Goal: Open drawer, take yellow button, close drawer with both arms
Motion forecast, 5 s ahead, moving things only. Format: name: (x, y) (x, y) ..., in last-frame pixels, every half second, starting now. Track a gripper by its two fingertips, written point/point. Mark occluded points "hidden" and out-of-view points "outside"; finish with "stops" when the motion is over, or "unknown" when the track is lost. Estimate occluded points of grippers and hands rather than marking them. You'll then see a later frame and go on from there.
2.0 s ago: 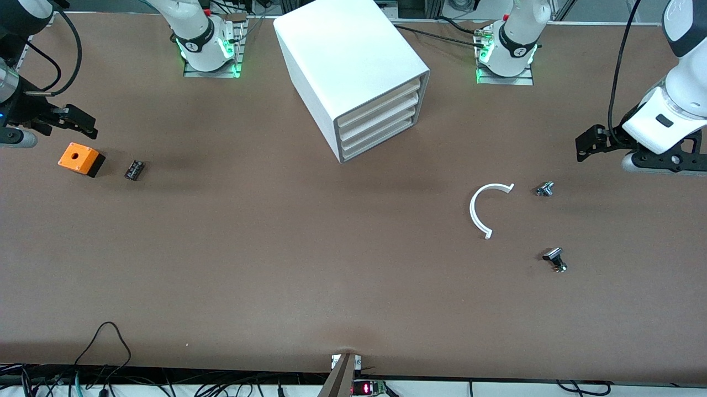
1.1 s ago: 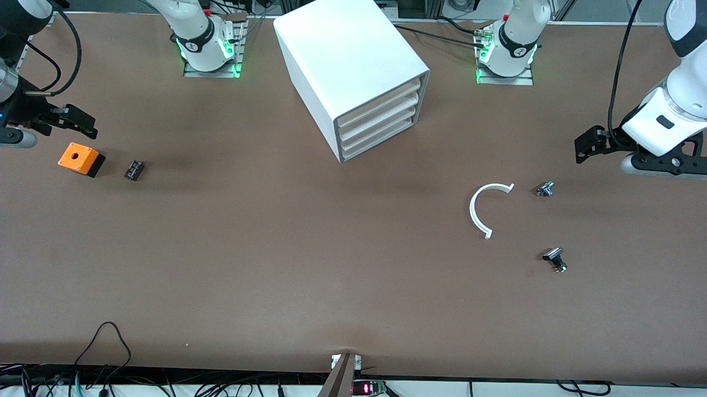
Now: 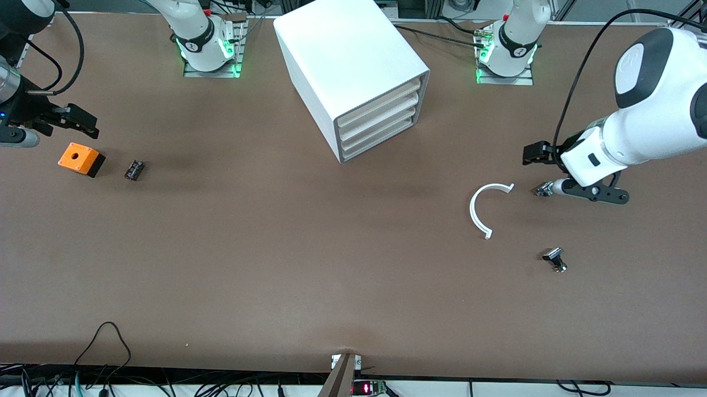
white top drawer: (362, 67) (362, 67) (362, 67) (362, 67) (362, 67) (367, 77) (382, 105) (397, 128) stops
yellow push button: hidden hidden hidden hidden hidden hidden (377, 121) (393, 144) stops
robot's left gripper: (524, 160)/(560, 168) (458, 146)/(481, 154) (400, 117)/(418, 124) (387, 103)/(404, 110) (383, 97)/(400, 104) (386, 97)/(394, 101) (418, 144)/(423, 147) (425, 161)/(435, 166) (459, 187)/(477, 193) (533, 188)/(558, 197) (588, 166)/(629, 176)
robot's right gripper: (53, 133)/(95, 135) (58, 136)/(101, 138) (78, 161)/(119, 161) (93, 170)/(133, 168) (144, 183)/(182, 175) (195, 186)/(233, 172) (246, 181)/(282, 160) (308, 184)/(332, 152) (365, 161)/(368, 128) (386, 154)/(385, 122) (384, 158)/(382, 127)

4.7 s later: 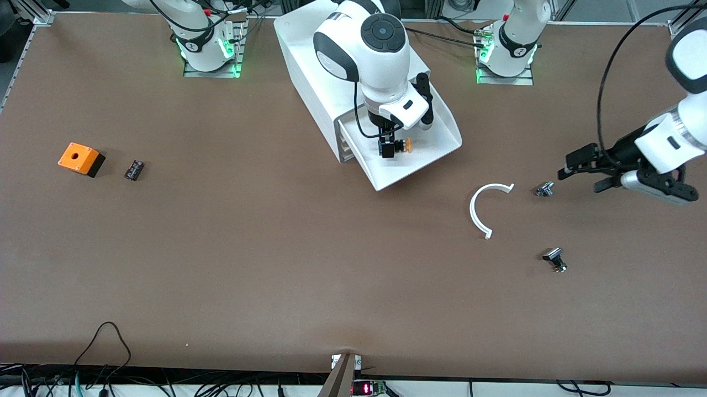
white top drawer: (398, 129) (398, 129) (398, 129) (398, 129) (398, 129) (398, 129) (398, 129) (398, 129) (395, 125) (387, 114) (368, 78)
yellow push button: (394, 146) (394, 146) (394, 146) (394, 142) (361, 158) (267, 202) (200, 212) (175, 207) stops
robot's left gripper: (559, 177)/(591, 189) (593, 167)/(637, 171) (591, 167)/(635, 168) (590, 167)/(635, 168) (590, 166)/(635, 167) (566, 163)/(609, 168) (550, 163)/(589, 167) (488, 190)/(522, 187) (437, 188)/(465, 179) (409, 164)/(437, 156) (384, 125)/(413, 122)
robot's right gripper: (387, 155)/(385, 124) (384, 159)/(381, 129) (384, 155)/(382, 136) (389, 150)/(388, 137) (344, 164)/(350, 150) (253, 198)/(266, 188) (174, 207)/(188, 204) (172, 196)/(185, 194) (164, 195)/(176, 193) (153, 195)/(180, 193) (123, 195)/(157, 192)

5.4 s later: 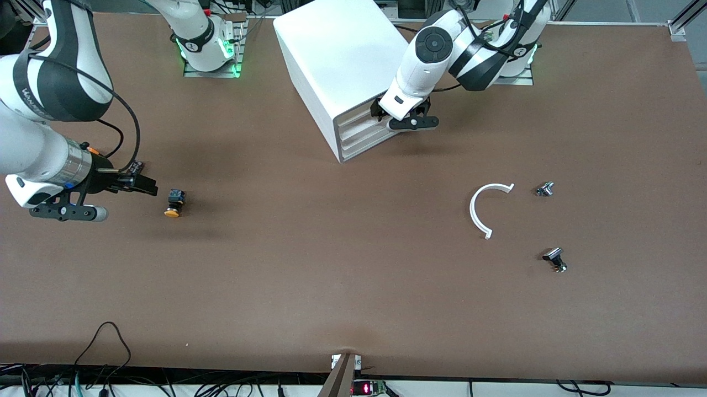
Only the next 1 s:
robot's left gripper: (380, 118)/(409, 117) (412, 158)/(441, 153) (493, 192)/(526, 189)
robot's right gripper: (118, 189)/(154, 192) (108, 180)/(146, 189) (36, 159)/(78, 171)

